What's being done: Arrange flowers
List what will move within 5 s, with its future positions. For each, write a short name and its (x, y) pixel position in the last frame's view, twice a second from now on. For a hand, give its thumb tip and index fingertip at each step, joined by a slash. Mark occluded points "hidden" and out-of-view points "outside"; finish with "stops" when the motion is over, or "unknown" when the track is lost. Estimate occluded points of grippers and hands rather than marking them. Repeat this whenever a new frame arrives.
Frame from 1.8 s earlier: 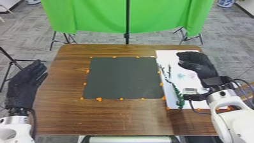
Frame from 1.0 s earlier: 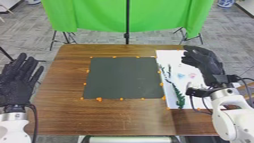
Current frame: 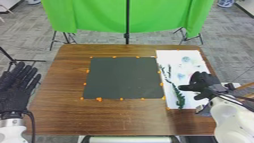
green fern leaf: (179, 97) (179, 97) (178, 96) (177, 95) (175, 91) (167, 82) (141, 71) (113, 65) (105, 74) (102, 80) (100, 87)
left hand: (6, 73)/(22, 63) (7, 72)/(23, 63) (8, 73)/(23, 63) (9, 73)/(23, 64) (10, 74)/(24, 65) (10, 74)/(25, 67) (12, 75)/(28, 67) (12, 78)/(33, 71) (18, 78)/(35, 72) (20, 76)/(37, 70) (23, 74)/(38, 68)
right hand: (195, 98)/(179, 87) (186, 105)/(176, 97) (181, 108)/(175, 103) (179, 107)/(178, 101) (177, 104)/(177, 97) (172, 95)/(170, 88) (145, 84)/(143, 76) (118, 79)/(116, 71) (109, 85)/(107, 78) (105, 87)/(104, 77) (100, 90)/(100, 77)

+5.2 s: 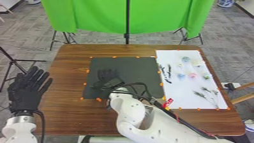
green fern leaf: (100, 88) (100, 88) (102, 88) (106, 86) (107, 86) (107, 86) (107, 86) (106, 86) (104, 87) stops
left hand: (20, 74)/(35, 67) (20, 76)/(36, 69) (25, 76)/(39, 69) (29, 74)/(43, 68) (29, 75)/(43, 69) (25, 77)/(39, 71) (25, 78)/(39, 71) (27, 77)/(41, 71) (28, 76)/(42, 70) stops
right hand: (94, 85)/(99, 73) (99, 98)/(97, 87) (97, 100)/(96, 88) (100, 98)/(94, 92) (101, 95)/(96, 86) (112, 97)/(108, 86) (113, 99)/(108, 92) (108, 104)/(100, 98) (120, 103)/(111, 95) (158, 96)/(151, 81) (197, 90)/(192, 67)

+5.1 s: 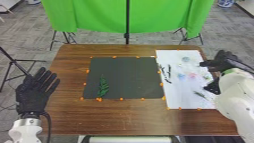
three-branched olive sprig: (207, 97) (207, 97) (208, 97) (208, 96) (199, 86) (161, 73) (129, 74) (119, 86) (118, 88) stops
left hand: (29, 76)/(43, 68) (23, 75)/(39, 68) (24, 75)/(39, 68) (24, 77)/(39, 70) (24, 79)/(39, 71) (26, 78)/(42, 71) (38, 73)/(53, 66) (48, 70)/(63, 66) (51, 71)/(65, 66) (40, 75)/(54, 70) (40, 77)/(54, 71)
right hand: (205, 88)/(200, 64) (216, 112)/(207, 91) (212, 116)/(210, 100) (209, 111)/(209, 96) (200, 100)/(201, 87) (165, 77)/(163, 70) (133, 79)/(132, 72) (123, 90)/(121, 84) (119, 92)/(118, 86) (121, 93)/(118, 89) (122, 103)/(116, 99)

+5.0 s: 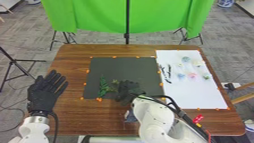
left hand: (40, 77)/(54, 71) (40, 77)/(54, 71) (43, 77)/(57, 72) (44, 77)/(59, 72) (44, 77)/(58, 72) (44, 76)/(57, 71) (44, 76)/(56, 70) (42, 75)/(56, 69) (42, 75)/(56, 68) (43, 74)/(57, 67) (44, 74)/(58, 68)
right hand: (122, 103)/(116, 99) (121, 104)/(115, 100) (117, 99)/(114, 94) (115, 97)/(112, 93) (113, 99)/(110, 94) (111, 97)/(110, 92) (109, 96)/(110, 89) (145, 77)/(142, 72) (161, 72)/(156, 68) (162, 75)/(158, 72) (163, 77)/(161, 74)

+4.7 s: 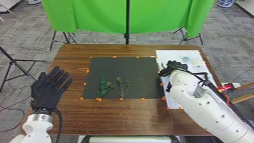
dark forked sprig: (167, 73) (167, 73) (167, 70) (160, 68) (148, 75) (140, 82) (136, 86) (135, 86) (135, 86) (140, 86) (144, 86)
left hand: (43, 73)/(57, 67) (45, 74)/(59, 68) (45, 75)/(59, 69) (46, 76)/(60, 70) (47, 75)/(61, 69) (47, 75)/(61, 69) (48, 75)/(60, 69) (47, 76)/(60, 70) (49, 77)/(62, 71) stops
right hand: (163, 76)/(159, 74) (163, 78)/(162, 74) (163, 78)/(164, 71) (158, 78)/(158, 69) (145, 84)/(146, 75) (137, 90)/(138, 80) (133, 92)/(134, 79) (138, 94)/(132, 84) (135, 97)/(131, 92) (135, 97)/(132, 90) (135, 98)/(131, 89)

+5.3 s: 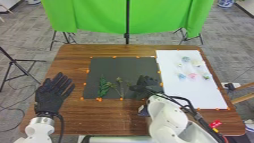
small blue flower: (182, 76) (182, 76) (182, 76) (182, 76) (182, 76) (182, 76) hidden hidden hidden hidden (128, 70)
pink flower: (192, 75) (192, 75) (192, 75) (192, 75) (192, 75) (192, 75) hidden hidden hidden hidden (196, 80)
left hand: (48, 79)/(60, 73) (48, 79)/(60, 73) (43, 79)/(56, 73) (44, 79)/(57, 73) (42, 80)/(55, 74) (43, 80)/(56, 74) (45, 75)/(58, 69) (46, 74)/(59, 68) (45, 77)/(58, 71) (45, 81)/(58, 75) (44, 85)/(57, 79)
right hand: (136, 98)/(130, 88) (135, 99)/(127, 95) (139, 100)/(131, 96) (142, 105)/(132, 97) (144, 107)/(135, 99) (146, 94)/(140, 83) (167, 79)/(166, 69) (175, 75)/(174, 67) (164, 74)/(163, 67) (148, 74)/(147, 66) (133, 73)/(132, 66)

